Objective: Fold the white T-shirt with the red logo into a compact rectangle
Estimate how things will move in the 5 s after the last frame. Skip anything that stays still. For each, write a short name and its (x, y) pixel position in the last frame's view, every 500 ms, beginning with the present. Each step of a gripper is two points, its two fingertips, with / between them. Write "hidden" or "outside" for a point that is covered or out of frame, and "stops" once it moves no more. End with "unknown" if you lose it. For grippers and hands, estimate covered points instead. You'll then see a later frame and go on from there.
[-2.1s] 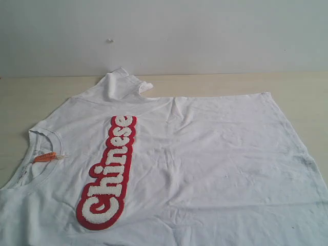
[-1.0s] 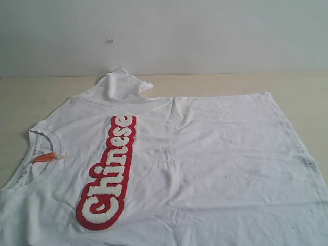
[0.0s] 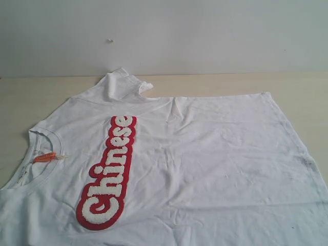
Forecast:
robot's left gripper: outside outside (32, 63)/(32, 63) (7, 39)/(8, 39) outside outside (23, 126)/(23, 126) (8, 112)/(8, 112) (52, 105)/(52, 105) (59, 118)/(60, 118) (66, 96)/(66, 96)
robot's right gripper: outside outside outside (303, 86)/(303, 85) (277, 96)/(277, 96) (251, 134)/(251, 133) (257, 145)/(257, 144) (256, 145)/(256, 145) (288, 139)/(288, 138) (263, 146)/(263, 145) (259, 143)/(259, 143)

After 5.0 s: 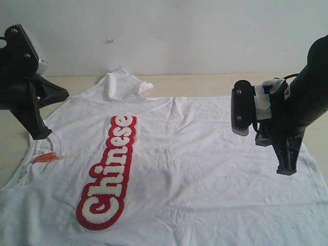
robot's left gripper: (66, 96)/(66, 96) (81, 91)/(81, 92) (74, 113)/(75, 113) (40, 137)/(40, 138) (29, 149)/(29, 150) (55, 144)/(55, 144) (34, 149)/(34, 149) (32, 143)/(32, 150) (34, 130)/(32, 165) (41, 134)/(35, 167) (41, 135)/(37, 149)
robot's right gripper: (259, 143)/(259, 143) (256, 144)/(256, 144) (255, 143)/(255, 143) (255, 143)/(255, 143) (255, 143)/(255, 143) (235, 143)/(235, 143) (230, 136)/(230, 135) (256, 150)/(256, 150) (264, 159)/(263, 115) (271, 159)/(264, 113) (288, 167)/(276, 127)

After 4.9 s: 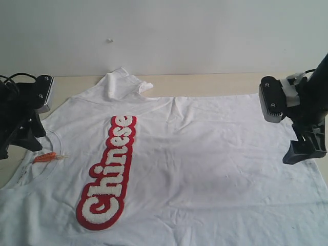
white T-shirt with red logo: (165, 175) (165, 175) (166, 175) (167, 175) (168, 175) (168, 175) (169, 174) (162, 167) (150, 146) (140, 122) (137, 115)
robot's left gripper: (41, 134)/(37, 150) (44, 122)/(40, 154) (46, 128)/(41, 162) (46, 128)/(41, 162) (48, 135)/(41, 169) (59, 143)/(46, 177) (51, 165)/(50, 166) (45, 119)/(45, 120) (20, 83)/(20, 84) outside outside
robot's right gripper: (286, 162)/(275, 121) (284, 169)/(272, 132) (292, 181)/(279, 145) (287, 175)/(280, 148) (283, 162)/(283, 161) (283, 162)/(283, 161) (284, 164)/(284, 163) (292, 141)/(292, 140) (306, 107)/(306, 105) outside outside

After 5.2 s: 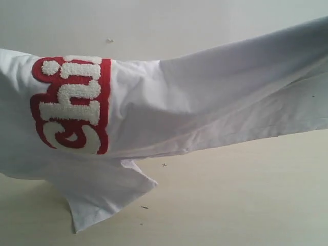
white T-shirt with red logo: (136, 112) (146, 145) (151, 158) (146, 159) (140, 162) (134, 165) stops
robot's left gripper: outside outside outside outside (7, 101)/(7, 102) (10, 92)/(28, 112) outside/(14, 114) outside/(27, 159) outside/(41, 208) outside/(42, 197) (12, 223)/(57, 205)
robot's right gripper: outside outside outside outside (272, 127)/(273, 126) (250, 116)/(276, 97) (254, 119)/(267, 111) (230, 143)/(237, 139) (230, 156)/(237, 153) stops

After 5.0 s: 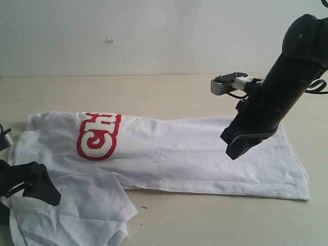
white T-shirt with red logo: (133, 166) (134, 166) (144, 163) (157, 156) stops
robot's left gripper: (12, 223)/(57, 205) (43, 245)/(79, 216) (63, 231)/(64, 229) (88, 139)/(89, 138) (81, 134)/(87, 113) (74, 124)/(80, 104) (66, 137)/(67, 136) (73, 153)/(74, 152) (97, 137)/(97, 136) (96, 111)/(96, 110) (84, 107)/(84, 107)
robot's right gripper: (230, 156)/(236, 153) (230, 156)/(236, 153) (229, 156)/(236, 153) (229, 157)/(235, 154) (228, 159)/(235, 156) (229, 162)/(236, 159) (229, 166)/(235, 163) (224, 160)/(231, 156) (223, 157)/(230, 154) (222, 153)/(229, 150) (220, 149)/(227, 146)

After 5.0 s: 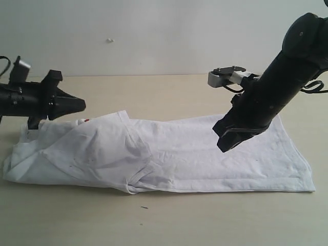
white T-shirt with red logo: (157, 154) (157, 154) (157, 154) (157, 154) (157, 154) (159, 155) (162, 154) (140, 147) (128, 142) (158, 145) (174, 153)
robot's left gripper: (84, 107)/(84, 107) (92, 139)/(93, 139) (20, 109)/(35, 107) outside/(24, 138) (1, 154)/(25, 147) (20, 168)/(38, 157) (34, 175)/(36, 173) outside (30, 74)/(31, 71) (145, 88)/(148, 86) (190, 142)/(217, 131)
robot's right gripper: (220, 149)/(227, 146) (222, 154)/(228, 151) (221, 154)/(228, 151) (220, 154)/(227, 151) (221, 157)/(228, 154) (221, 157)/(227, 154) (221, 158)/(227, 155) (224, 158)/(230, 155) (225, 130)/(232, 127) (234, 92)/(242, 90) (238, 85)/(247, 82)

